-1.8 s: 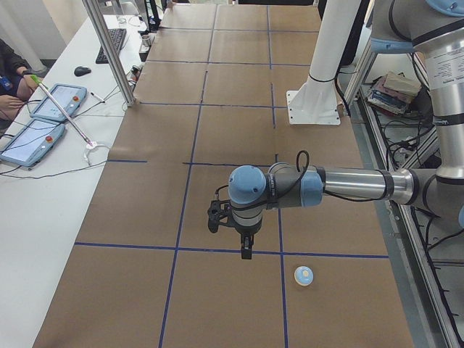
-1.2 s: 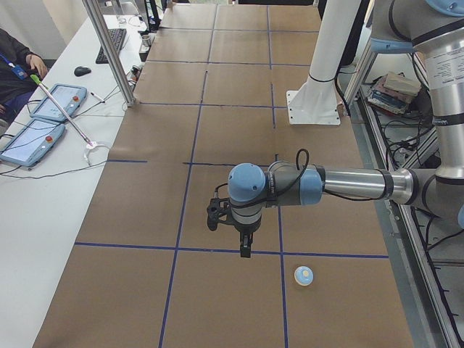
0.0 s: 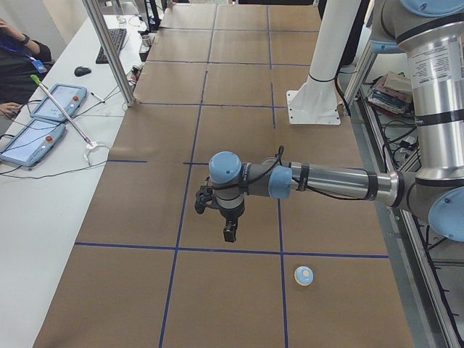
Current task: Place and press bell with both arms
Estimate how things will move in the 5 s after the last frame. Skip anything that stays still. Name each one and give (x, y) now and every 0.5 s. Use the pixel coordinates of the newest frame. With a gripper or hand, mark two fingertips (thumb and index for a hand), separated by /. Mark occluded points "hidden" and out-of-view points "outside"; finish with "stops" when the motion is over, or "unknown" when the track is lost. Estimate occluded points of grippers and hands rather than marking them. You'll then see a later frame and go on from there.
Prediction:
human hand on the left: (16, 104)/(20, 108) (11, 105)/(14, 109) (6, 105)/(8, 110) (2, 106)/(4, 111) outside outside outside outside outside outside outside
robot's left gripper: (234, 241)/(239, 217) (262, 262)/(264, 238) (281, 272)/(284, 248) (289, 277)/(292, 254) (295, 285)/(298, 261) (299, 287)/(304, 264) (299, 286)/(305, 263) (298, 286)/(304, 264) (299, 287)/(305, 265) (301, 289)/(307, 267) (302, 285)/(306, 268)

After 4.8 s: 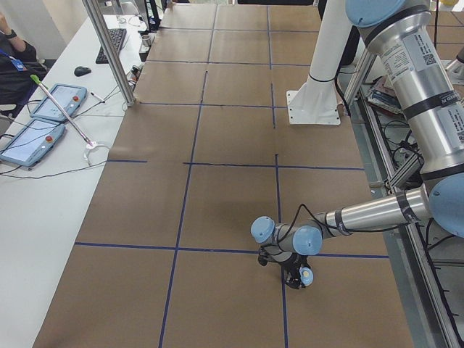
small blue bell: (304, 276) (290, 256) (276, 237) (256, 203) (237, 168) (218, 134) (216, 115) (214, 102) stops
human hand on the right: (1, 24)/(0, 17) (1, 24)/(0, 18) (1, 25)/(0, 19) (1, 24)/(0, 18) (1, 24)/(0, 18) (1, 23)/(0, 17) (2, 33)/(0, 28) (2, 40)/(0, 35) stops
robot's left gripper: (303, 287)/(307, 270) (296, 270)/(301, 254) (273, 247)/(279, 232) (241, 218)/(245, 204) (215, 179)/(219, 167) (217, 141)/(219, 131) (214, 117)/(214, 108) (214, 106)/(214, 98) stops

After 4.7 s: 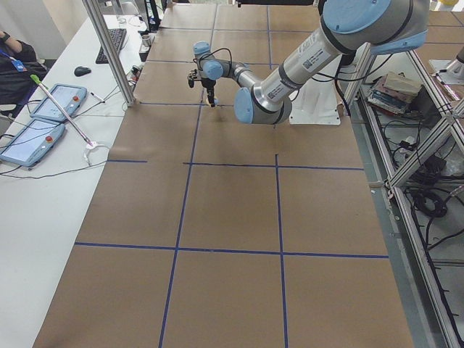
robot's left gripper: (213, 108)/(213, 100) (213, 108)/(213, 101) (212, 108)/(212, 98) (202, 103)/(203, 92) (187, 124)/(191, 111) (177, 160)/(184, 144) (176, 204)/(184, 183) (183, 229)/(192, 206) (184, 230)/(193, 207) (187, 227)/(195, 203) (187, 227)/(195, 203)
robot's right gripper: (239, 9)/(237, 4) (239, 9)/(237, 3) (238, 9)/(236, 3) (234, 9)/(232, 4) (229, 14)/(227, 8) (221, 22)/(222, 18) (217, 42)/(219, 37) (225, 64)/(224, 57) (218, 88)/(218, 82) (210, 99)/(210, 99) (209, 100)/(209, 100)

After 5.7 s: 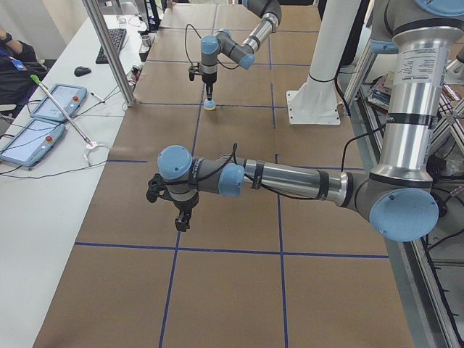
robot's left gripper: (187, 227)/(195, 203) (187, 227)/(195, 203) (187, 227)/(195, 204) (189, 231)/(196, 207) (198, 241)/(205, 216) (205, 247)/(211, 222) (206, 248)/(212, 223) (202, 239)/(209, 215) (195, 216)/(202, 193) (193, 178)/(199, 159) (194, 212)/(203, 191)
robot's right gripper: (209, 101)/(209, 101) (209, 101)/(209, 101) (207, 100)/(207, 100) (202, 96)/(202, 93) (191, 80)/(192, 72) (188, 56)/(186, 48) (194, 44)/(191, 37) (202, 27)/(199, 21) (218, 7)/(215, 2) (226, 3)/outside (226, 3)/outside

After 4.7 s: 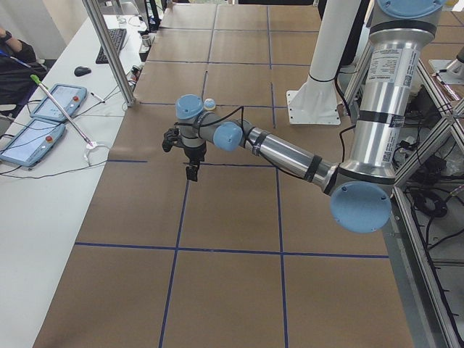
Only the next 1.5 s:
robot's left gripper: (194, 182)/(201, 163) (196, 232)/(205, 209) (211, 264)/(218, 238) (222, 266)/(228, 240)

